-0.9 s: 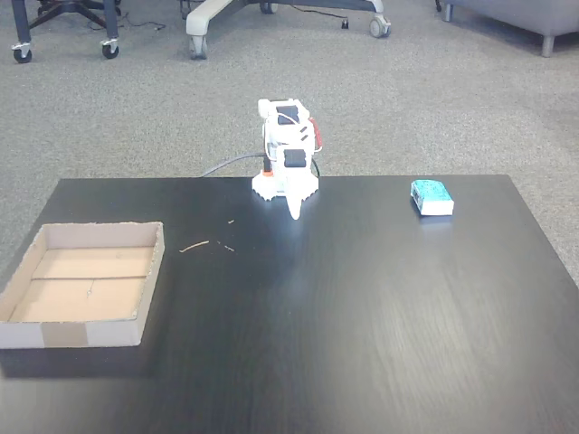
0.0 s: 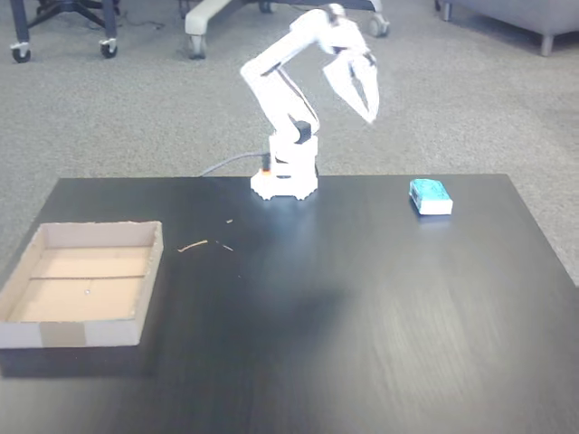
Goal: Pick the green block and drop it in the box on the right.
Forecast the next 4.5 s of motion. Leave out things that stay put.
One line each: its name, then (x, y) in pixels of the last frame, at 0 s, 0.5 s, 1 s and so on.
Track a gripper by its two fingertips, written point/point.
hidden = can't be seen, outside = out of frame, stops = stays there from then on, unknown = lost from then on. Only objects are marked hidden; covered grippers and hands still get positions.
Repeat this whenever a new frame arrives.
teal and white tissue pack block: (432, 197) (432, 197) (421, 198) (420, 172) (320, 138) (88, 171) (84, 277) (83, 281) stops
white robot gripper: (370, 123)/(374, 119) (410, 174)/(432, 172) (400, 199)/(440, 196) (403, 173)/(440, 174) (308, 135)/(340, 140) (94, 157)/(86, 168) (120, 202)/(113, 217) (237, 138)/(235, 145) (286, 172)/(286, 176) (295, 214)/(295, 218)

